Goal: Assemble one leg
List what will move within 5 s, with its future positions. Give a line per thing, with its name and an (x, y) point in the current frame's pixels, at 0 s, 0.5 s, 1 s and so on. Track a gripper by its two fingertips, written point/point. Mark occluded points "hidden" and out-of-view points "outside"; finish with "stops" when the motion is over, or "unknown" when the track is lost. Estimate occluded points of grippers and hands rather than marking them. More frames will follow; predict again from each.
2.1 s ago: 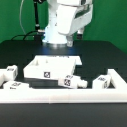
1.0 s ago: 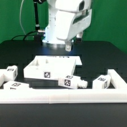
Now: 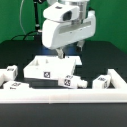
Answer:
gripper: (63, 58)/(76, 52) (62, 57)/(80, 54) (59, 60)/(79, 60) (63, 61)/(83, 63) (74, 65)/(92, 70) (81, 69)/(101, 73) (78, 68)/(98, 73) (77, 74)/(98, 78) (81, 74)/(103, 78) (84, 75)/(107, 78) (83, 74)/(104, 78)

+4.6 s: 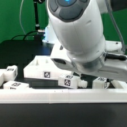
white table leg with tags: (102, 82) (102, 82) (102, 82) (100, 83) (98, 83) (90, 74) (86, 63) (83, 54) (82, 54) (81, 54) (75, 51)
gripper: (85, 75)/(107, 79) (81, 70)/(102, 74) (85, 73)/(106, 77) (90, 80)/(112, 84) (91, 83)/(105, 86) (87, 75)/(96, 75) (79, 54)/(88, 54) (79, 58)/(89, 58) (79, 55)/(89, 55) (73, 49)/(83, 48) (71, 51)/(80, 50)

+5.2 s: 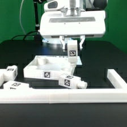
white table leg with tags: (73, 53) (69, 54) (65, 57) (66, 58) (66, 59) (67, 59) (67, 59) (67, 59) (67, 59) (68, 59) (68, 59)
gripper: (67, 50)/(76, 50) (64, 51)/(73, 51) (60, 54)/(69, 54) (61, 55)/(70, 55) (61, 57)/(70, 57) (58, 58)/(74, 58) (56, 49)/(76, 49) (60, 52)/(80, 50) (56, 54)/(76, 53) (63, 55)/(72, 54) (63, 54)/(72, 54)

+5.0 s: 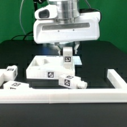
white table leg with tags: (68, 59) (69, 59) (72, 59) (78, 59) (83, 59) (85, 59) (85, 59) (85, 59) (85, 59) (86, 59) (87, 59)
white square tabletop: (52, 67) (60, 66) (72, 66) (89, 67) (90, 68) stops
gripper: (63, 54)/(72, 54) (65, 54)/(73, 55) (67, 54)/(73, 55) (76, 54)/(79, 56) (84, 54)/(83, 56) (84, 52)/(86, 56) (82, 52)/(90, 56) (78, 53)/(95, 54) (75, 54)/(94, 53) (80, 54)/(88, 54) (82, 54)/(91, 54)

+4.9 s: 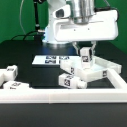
white table leg with tags: (87, 59) (88, 59) (89, 59) (94, 60) (100, 61) (103, 61) stops
white square tabletop: (90, 68) (90, 68) (90, 69) (86, 69) (85, 71) (86, 71) stops
gripper: (81, 54)/(90, 54) (84, 55)/(92, 55) (85, 54)/(91, 55) (92, 55)/(95, 56) (100, 55)/(100, 57) (106, 55)/(104, 58) (106, 54)/(104, 60) (101, 54)/(109, 59) (97, 54)/(113, 57) (97, 55)/(112, 56) (101, 55)/(108, 57)

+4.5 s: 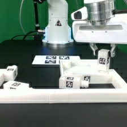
gripper: (97, 55)/(112, 56) (101, 55)/(108, 57) (105, 55)/(107, 58) (106, 55)/(106, 59) (102, 54)/(109, 59) (99, 52)/(116, 56) (94, 54)/(115, 56) (95, 56)/(111, 56) (99, 56)/(108, 57) (99, 56)/(107, 57) (101, 56)/(106, 58)

